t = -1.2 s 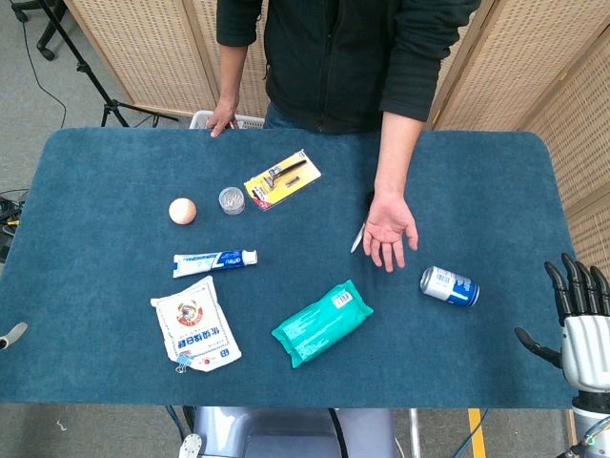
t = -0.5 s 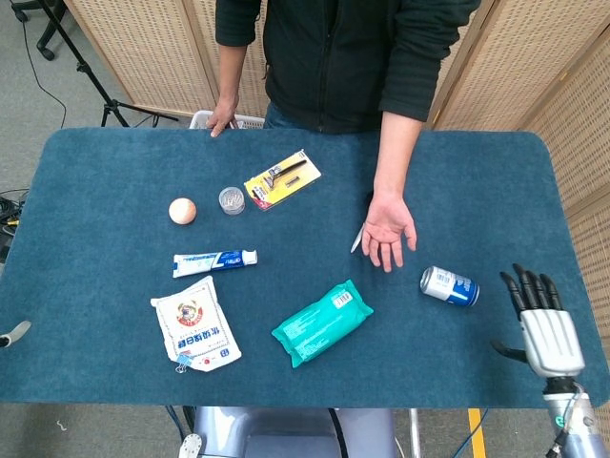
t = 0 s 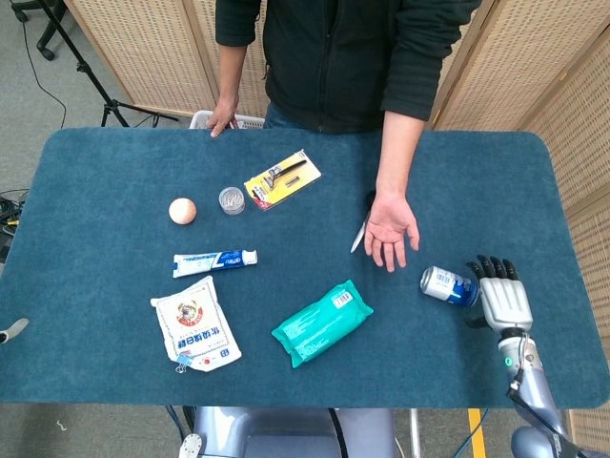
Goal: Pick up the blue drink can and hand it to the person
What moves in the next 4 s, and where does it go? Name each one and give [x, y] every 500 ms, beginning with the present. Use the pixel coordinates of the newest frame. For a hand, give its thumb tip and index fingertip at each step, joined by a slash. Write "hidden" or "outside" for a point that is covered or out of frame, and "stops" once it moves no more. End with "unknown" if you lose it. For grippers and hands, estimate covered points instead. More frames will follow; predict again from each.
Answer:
blue and white drink can: [450, 286] [447, 285] [449, 275] [447, 259] [436, 236] [421, 228] [408, 236] stops
right robot hand: [467, 323]/[469, 264] [456, 308]/[459, 266] [459, 296]/[460, 257] [462, 276]/[457, 239] [458, 249]/[448, 214] [448, 238]/[435, 205] [437, 239]/[405, 207] [452, 241]/[406, 197] [472, 250]/[434, 200]

